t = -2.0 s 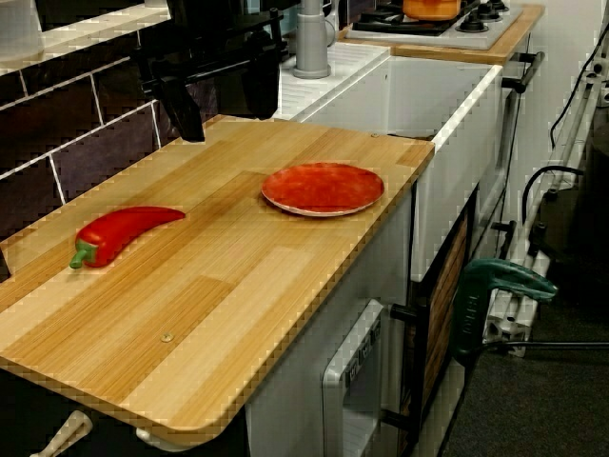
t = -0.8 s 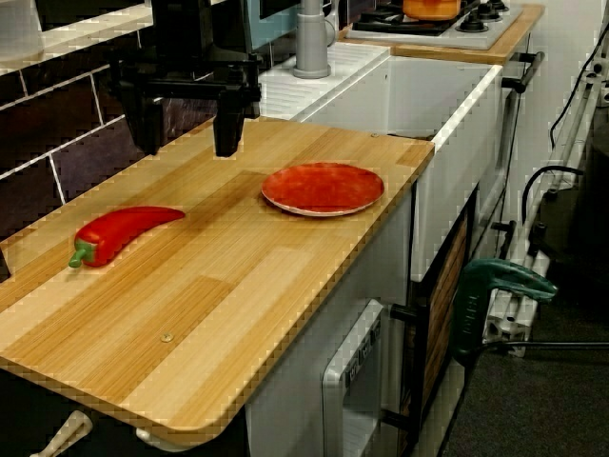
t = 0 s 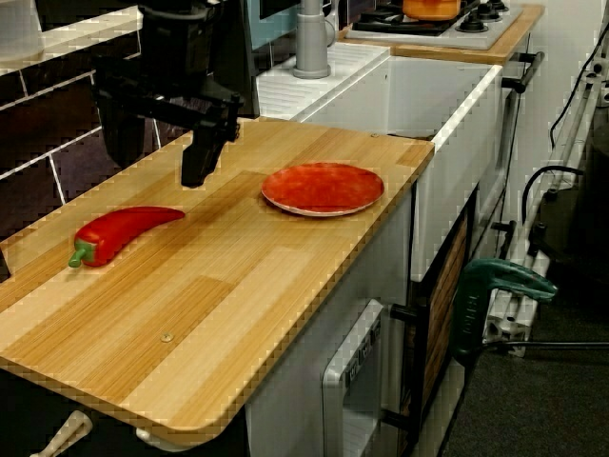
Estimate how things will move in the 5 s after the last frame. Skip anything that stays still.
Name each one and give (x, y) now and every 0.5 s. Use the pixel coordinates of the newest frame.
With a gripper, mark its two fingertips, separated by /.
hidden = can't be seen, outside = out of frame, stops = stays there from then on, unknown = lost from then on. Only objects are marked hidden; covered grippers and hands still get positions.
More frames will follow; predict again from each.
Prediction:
red chili pepper: (118, 231) (118, 231) (118, 231) (118, 231) (130, 221) (145, 208) (160, 196) (202, 173) (266, 149) (317, 139) (306, 154)
black robot gripper: (125, 167)/(191, 186) (86, 194)/(146, 204) (79, 205)/(138, 215) (81, 213)/(140, 225) (95, 208)/(150, 220) (112, 199)/(163, 211) (129, 191)/(176, 202) (173, 170)/(218, 181) (238, 146)/(281, 157) (290, 133)/(332, 145) (273, 136)/(323, 146)

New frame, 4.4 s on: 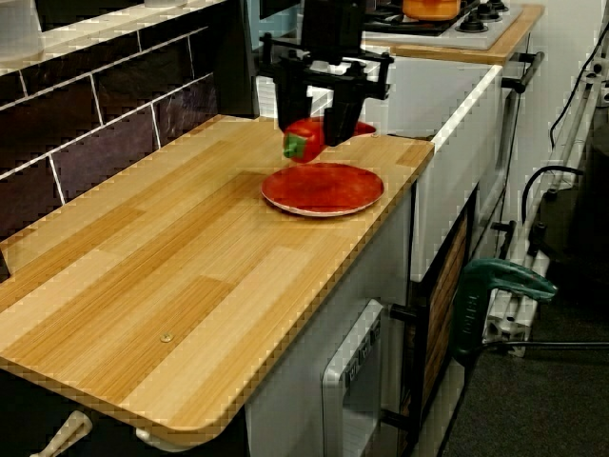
red chili pepper: (320, 136) (309, 151) (297, 165) (288, 177) (288, 177) (288, 177) (300, 175) (316, 172) (321, 171) (324, 171) (314, 167)
black robot gripper: (294, 132)/(334, 145) (276, 136)/(324, 146) (259, 139)/(315, 147) (245, 144)/(308, 149) (245, 156)/(310, 158) (245, 168)/(313, 166) (260, 174)/(327, 173) (280, 178)/(345, 180) (288, 179)/(352, 182) (293, 179)/(358, 183) (284, 176)/(344, 179)

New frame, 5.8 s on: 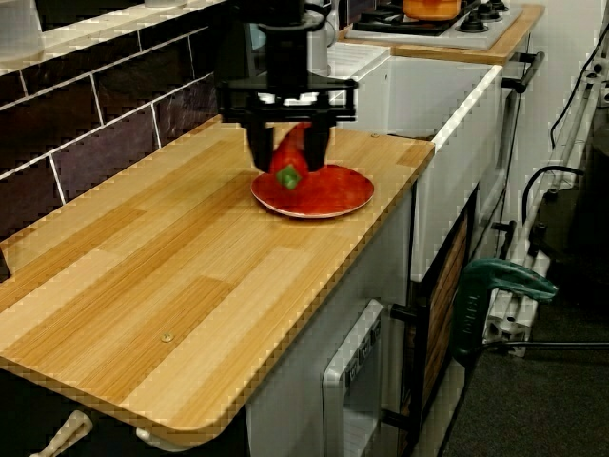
red chili pepper: (292, 157) (251, 167) (210, 177) (182, 183) (206, 174) (202, 178) (198, 182) (201, 189) (212, 200) (225, 211) (232, 218)
black robot gripper: (265, 170)/(314, 170) (222, 181)/(274, 179) (180, 191)/(233, 187) (151, 196)/(206, 192) (175, 183)/(231, 186) (172, 186)/(227, 189) (170, 189)/(223, 192) (172, 195)/(223, 198) (170, 197)/(230, 189) (167, 196)/(238, 174) (182, 202)/(252, 165)

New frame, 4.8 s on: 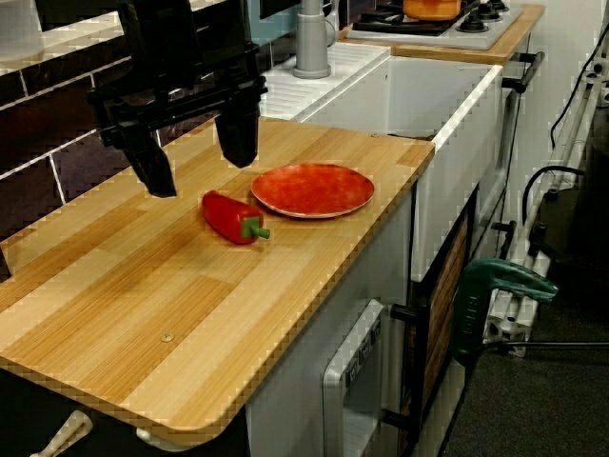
black robot gripper: (165, 196)/(243, 166) (204, 209)/(264, 167) (218, 209)/(274, 172) (217, 204)/(272, 171) (217, 199)/(271, 171) (213, 200)/(268, 175) (206, 204)/(263, 182) (199, 210)/(258, 190) (188, 223)/(246, 202) (195, 225)/(245, 204) (201, 228)/(244, 206)

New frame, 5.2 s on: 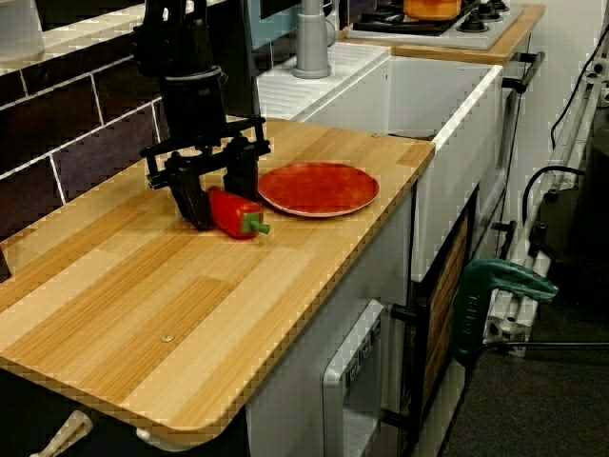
red chili pepper: (235, 212) (236, 198) (237, 184) (263, 169) (288, 155) (309, 152) (313, 161) (315, 172) (316, 183) stops
black robot gripper: (204, 228)/(244, 207) (205, 211)/(247, 192) (207, 194)/(250, 177) (237, 176)/(282, 167) (268, 158)/(313, 157) (291, 153)/(335, 156) (262, 154)/(316, 155) (220, 156)/(288, 152) (179, 157)/(260, 149) (167, 174)/(245, 156) (177, 176)/(254, 156)

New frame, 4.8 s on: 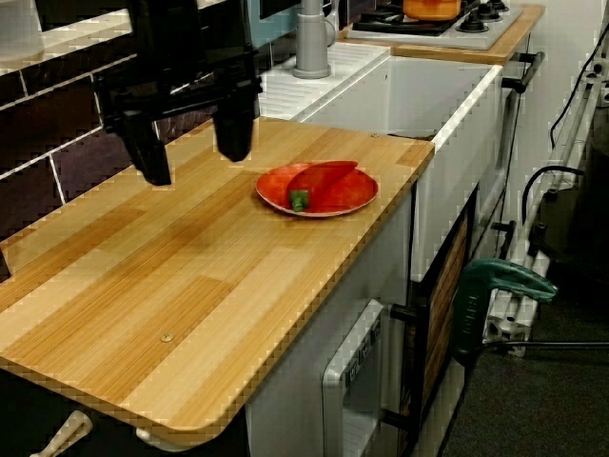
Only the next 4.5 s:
red chili pepper: (316, 183) (316, 183) (316, 183) (316, 183) (316, 183) (316, 183) (314, 182) (311, 181) (305, 177) (301, 174)
black robot gripper: (160, 184)/(236, 160) (203, 164)/(281, 150) (241, 150)/(316, 148) (271, 144)/(337, 155) (289, 144)/(349, 161) (287, 151)/(346, 167) (284, 160)/(339, 177) (281, 168)/(331, 185) (284, 168)/(324, 181) (285, 168)/(319, 178)

